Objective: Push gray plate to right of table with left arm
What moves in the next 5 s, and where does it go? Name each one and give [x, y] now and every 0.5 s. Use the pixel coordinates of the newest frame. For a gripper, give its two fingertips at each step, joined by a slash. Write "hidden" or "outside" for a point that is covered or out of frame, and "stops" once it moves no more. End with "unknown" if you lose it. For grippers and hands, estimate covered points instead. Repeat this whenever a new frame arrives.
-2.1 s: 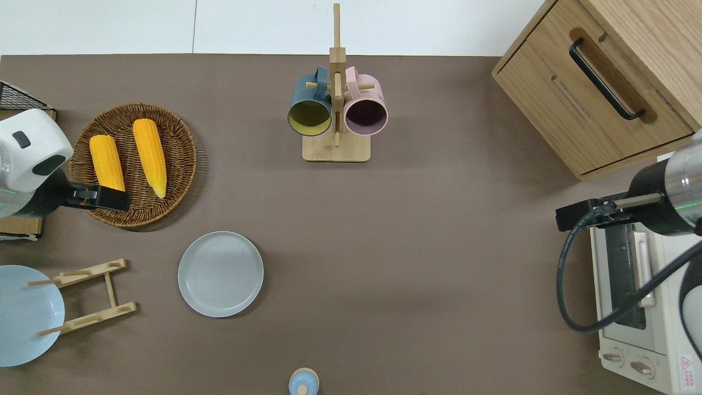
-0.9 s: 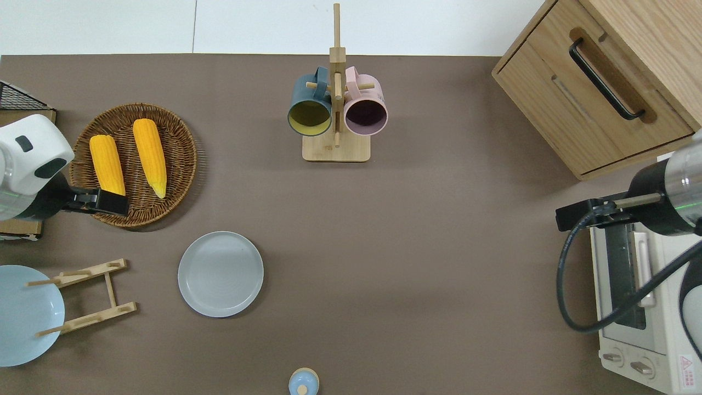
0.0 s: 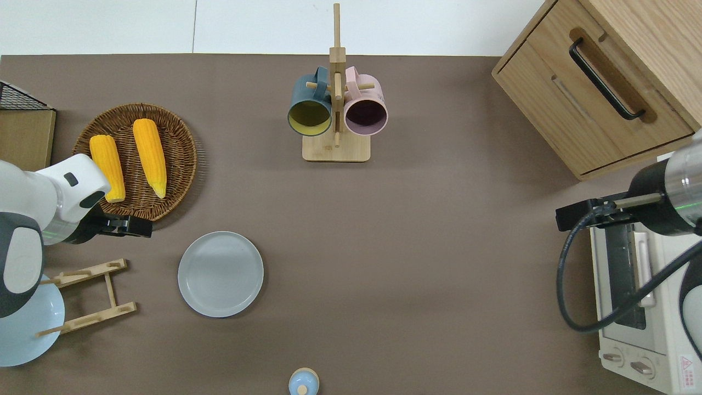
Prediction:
gray plate: [220, 274] [220, 274] [220, 274] [220, 274] [220, 274] [220, 274] [224, 274] [236, 271] [248, 269] [269, 270] [283, 272]
robot's left gripper: [148, 233]/[102, 231] [167, 246]/[124, 244] [179, 257]/[139, 256] [189, 264]/[151, 264] [194, 268]/[160, 269] [196, 270]/[169, 271] [188, 270]/[179, 271] [185, 270]/[183, 270] [207, 272]/[206, 272] [233, 276]/[232, 276] [243, 278]/[242, 279]

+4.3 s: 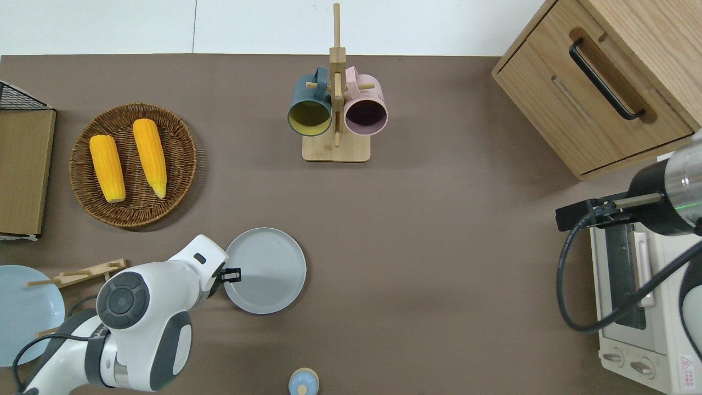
gray plate: [264, 270] [278, 271] [292, 273] [318, 275] [341, 273] [360, 269] [377, 266] [395, 265] [411, 263] [427, 262] [437, 261]
robot's left gripper: [226, 275]/[225, 275] [240, 278]/[239, 278] [252, 281]/[251, 281] [278, 285]/[277, 286] [305, 286]/[303, 286] [322, 284]/[321, 284] [341, 284]/[340, 285] [359, 283]/[358, 283] [377, 281]/[376, 281] [394, 282]/[393, 282] [404, 282]/[403, 283]

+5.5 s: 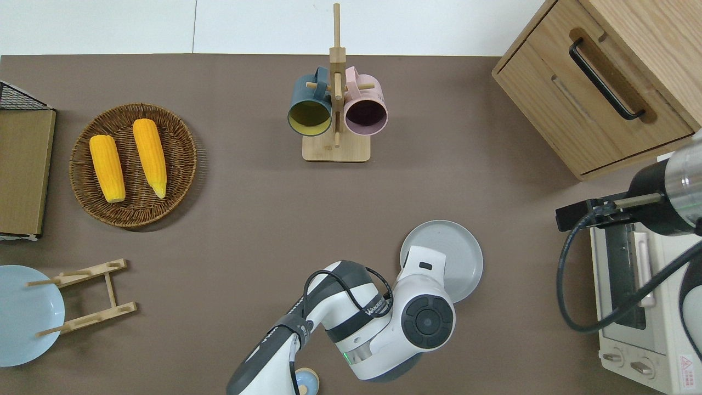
robot's left gripper: [409, 282]/[407, 283] [415, 280]/[407, 284] [421, 274]/[401, 286] [426, 263]/[392, 283] [403, 240]/[367, 260] [350, 210]/[307, 225] [257, 181]/[208, 191] [176, 172]/[124, 178] [121, 174]/[70, 179] [109, 180]/[57, 184] [115, 192]/[60, 194]

